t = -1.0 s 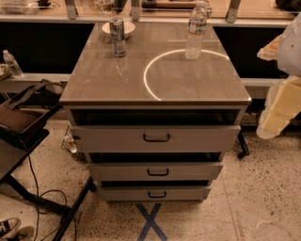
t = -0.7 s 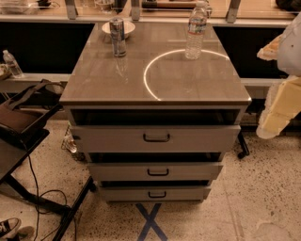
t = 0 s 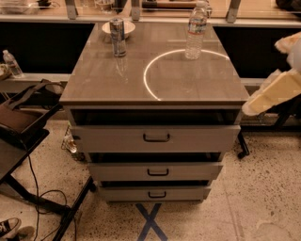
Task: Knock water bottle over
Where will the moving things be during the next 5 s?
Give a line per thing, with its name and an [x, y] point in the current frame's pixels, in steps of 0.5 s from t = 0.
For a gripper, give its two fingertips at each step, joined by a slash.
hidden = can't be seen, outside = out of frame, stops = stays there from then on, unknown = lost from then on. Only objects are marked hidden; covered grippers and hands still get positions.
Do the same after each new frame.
robot gripper with yellow fingers: [245, 110]/[277, 45] [239, 95]/[281, 47] [233, 80]/[285, 50] [221, 73]/[270, 46] [209, 65]/[256, 42] [197, 58]/[242, 37] [189, 50]/[229, 27] [183, 44]/[220, 20] [176, 39]/[209, 20] [176, 36]/[202, 21] [180, 32]/[193, 24]

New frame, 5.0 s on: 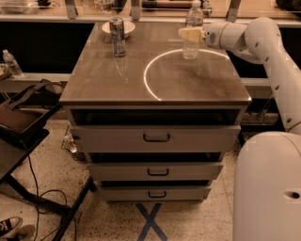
clear plastic water bottle: [193, 31] [190, 31] [188, 32] [191, 29] [196, 28] [193, 40] [189, 52] [180, 60] [173, 66] stops
robot gripper with yellow fingers: [180, 32]/[193, 24] [181, 32]/[189, 26] [180, 32]/[186, 27] [183, 31]/[189, 25] [186, 30]/[191, 24] [184, 44]/[188, 36] [182, 57]/[185, 48] [173, 67]/[177, 57] [167, 74]/[171, 64] [166, 74]/[170, 64] [165, 76]/[169, 61]

